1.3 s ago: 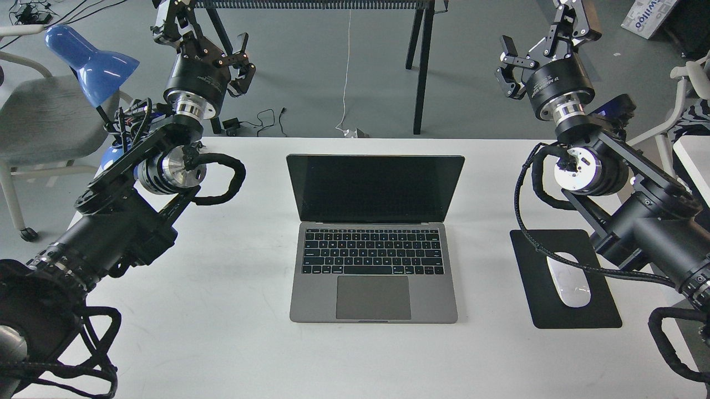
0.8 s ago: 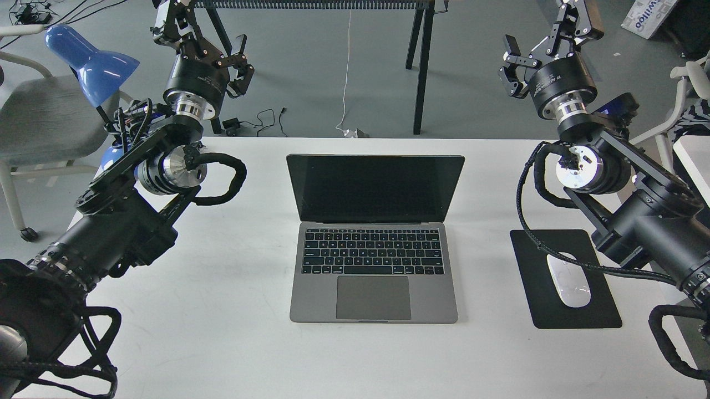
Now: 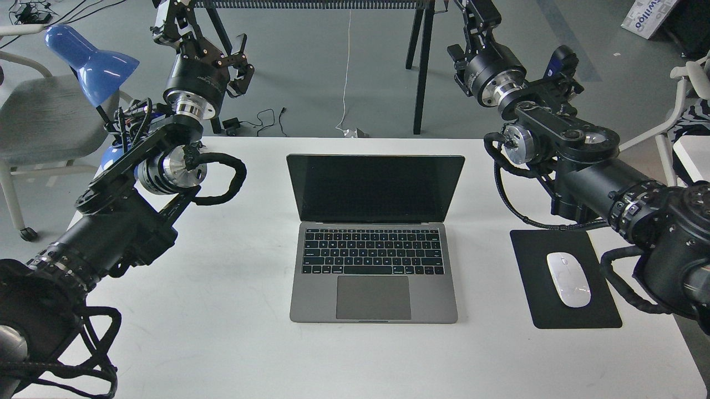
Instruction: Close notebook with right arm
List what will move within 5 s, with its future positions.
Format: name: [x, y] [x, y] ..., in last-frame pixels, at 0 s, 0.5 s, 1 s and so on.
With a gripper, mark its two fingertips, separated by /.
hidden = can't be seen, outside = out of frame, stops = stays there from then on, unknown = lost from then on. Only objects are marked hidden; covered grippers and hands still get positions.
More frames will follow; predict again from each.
grey laptop: [374, 237] [374, 237] [374, 237] [374, 239] [374, 248] [374, 266] [373, 272] stops
robot's right gripper: outside/[456, 43] [411, 35]/[424, 75] [388, 80]/[408, 112] [364, 116]/[387, 144] [376, 129]/[399, 157] [355, 172]/[380, 198] [343, 236]/[370, 257] [346, 269]/[373, 290] [356, 288]/[383, 308] [345, 183]/[370, 207] outside/[448, 22]

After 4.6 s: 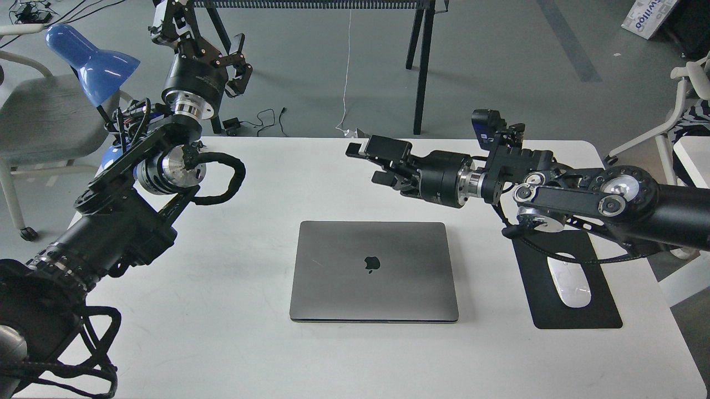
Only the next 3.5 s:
robot's right gripper: [349, 162]/[373, 188] outside/[455, 16] outside/[504, 29] outside/[488, 44] outside/[484, 44] outside/[491, 20] outside/[489, 21] outside/[507, 7]

